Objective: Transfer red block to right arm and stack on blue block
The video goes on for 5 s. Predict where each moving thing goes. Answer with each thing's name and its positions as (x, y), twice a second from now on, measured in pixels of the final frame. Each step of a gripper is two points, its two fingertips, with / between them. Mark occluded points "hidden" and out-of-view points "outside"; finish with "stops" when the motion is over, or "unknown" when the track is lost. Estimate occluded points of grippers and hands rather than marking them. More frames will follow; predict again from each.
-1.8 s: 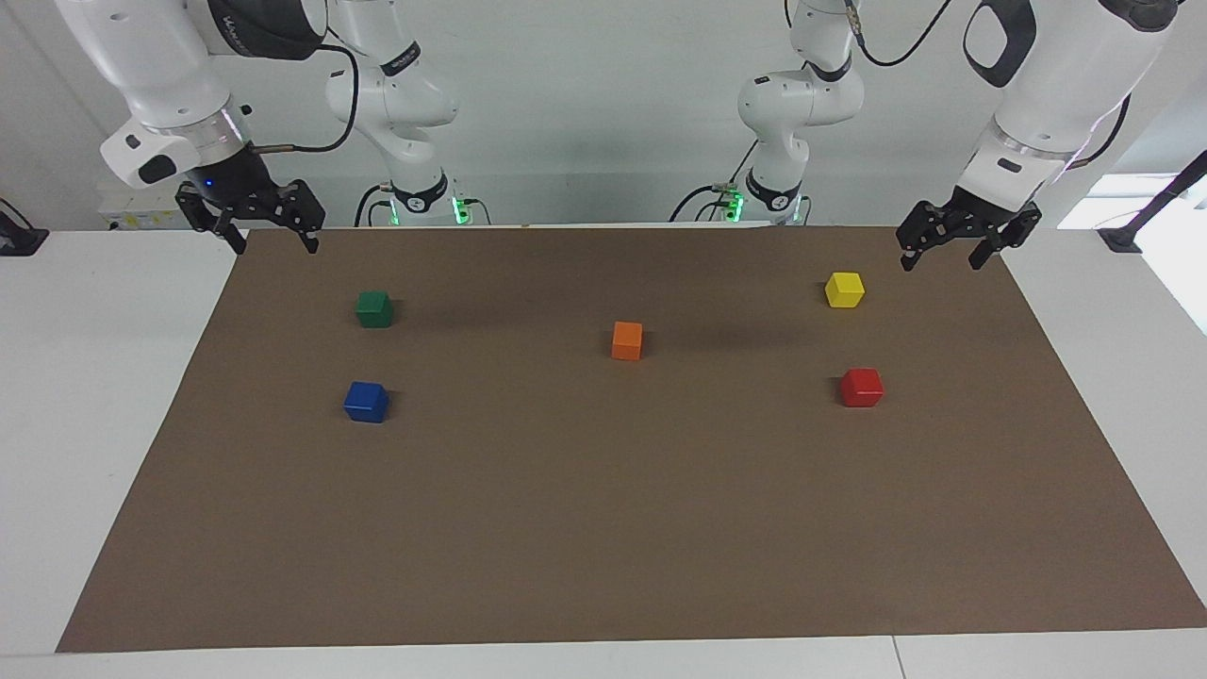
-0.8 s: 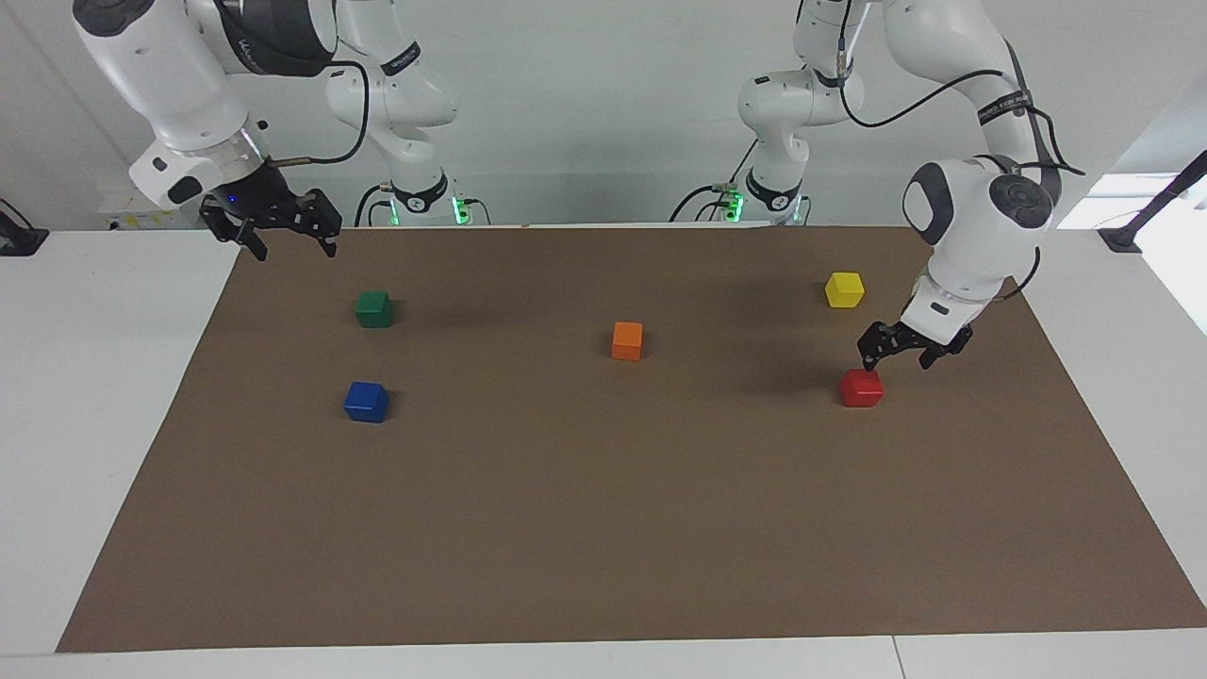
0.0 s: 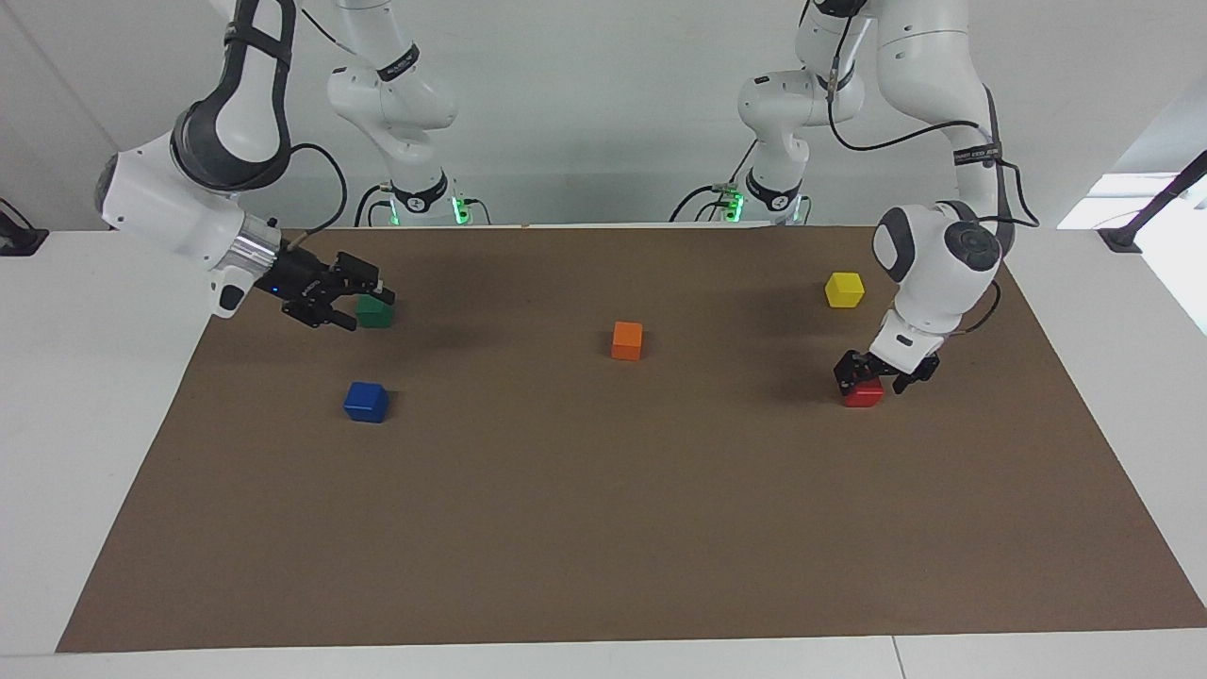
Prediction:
red block: (862, 387) (863, 383) (826, 321) (728, 247) (653, 241) (600, 229) (597, 243) (596, 243) (597, 243) (584, 248) (549, 255)
robot's left gripper: (846, 393)/(895, 390) (852, 394)/(879, 391) (821, 335)/(843, 321) (726, 263)/(735, 240) (651, 265)/(651, 237) (602, 249)/(598, 222) (603, 265)/(595, 239) (604, 264)/(595, 238) (606, 265)/(596, 237) (700, 306)/(675, 263) (827, 334)/(815, 299)
robot's right gripper: (357, 325)/(392, 301) (418, 322)/(433, 287) (487, 322)/(480, 284) (544, 288)/(517, 249) (575, 265)/(534, 232) (600, 265)/(557, 239) (613, 255)/(568, 228) (613, 252)/(585, 234) (613, 251)/(587, 234) (608, 260)/(586, 241) (554, 263)/(549, 237)

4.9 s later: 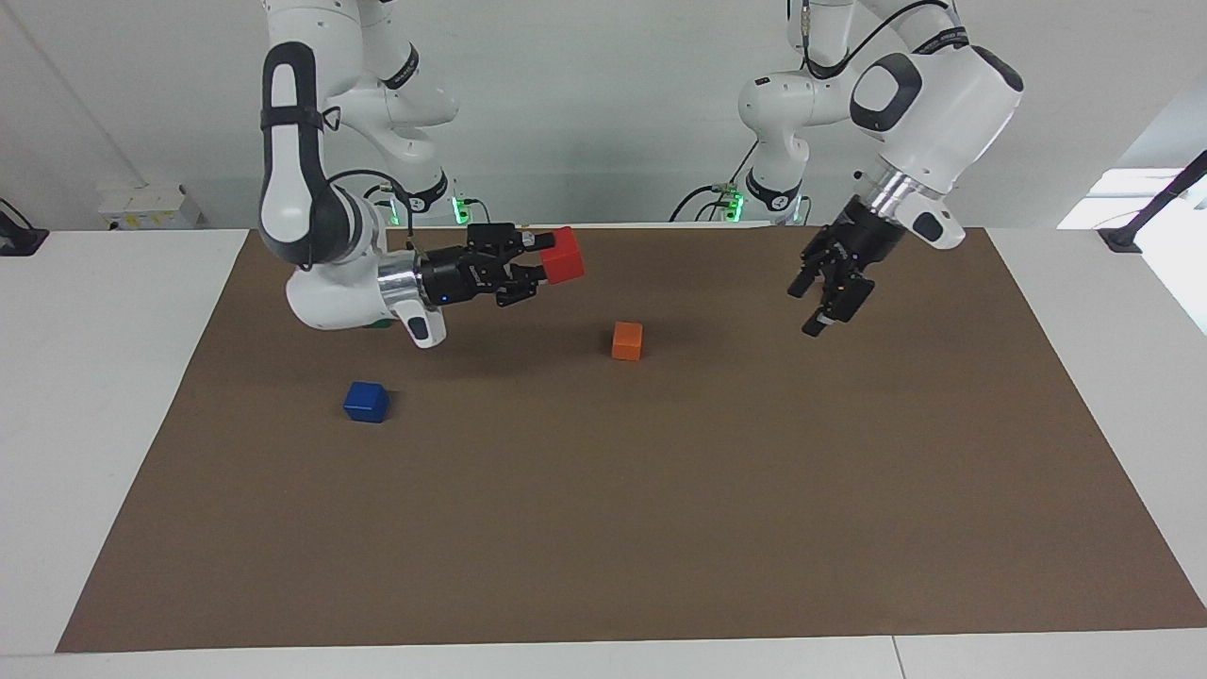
red block: (558, 257) (491, 244) (406, 279) (353, 319) (350, 363) (346, 386) stops
robot's left gripper: (810, 332)/(795, 296) (904, 321)/(915, 290) (907, 296)/(954, 277) (911, 290)/(964, 271) (899, 273)/(954, 258) (898, 276)/(953, 262) stops
robot's right gripper: (564, 266)/(556, 241) (487, 252)/(498, 225) (390, 282)/(419, 266) (334, 312)/(371, 310) (336, 371)/(371, 370) (324, 389)/(358, 389) (332, 392)/(365, 391) (337, 394)/(370, 393) (329, 390)/(378, 390) (312, 370)/(369, 371) (281, 324)/(345, 322)

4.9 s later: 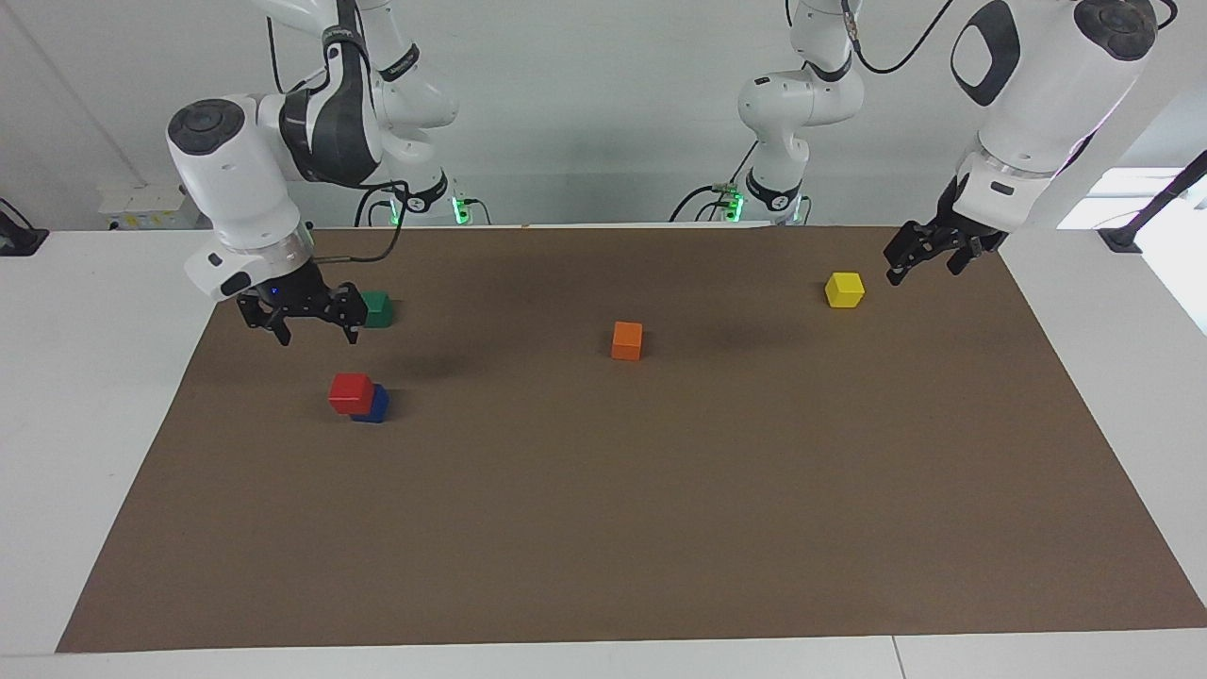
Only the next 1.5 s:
robot's right gripper: (288, 339)/(350, 338) (264, 283)/(331, 279) (231, 258)/(302, 253) (229, 264)/(301, 259)

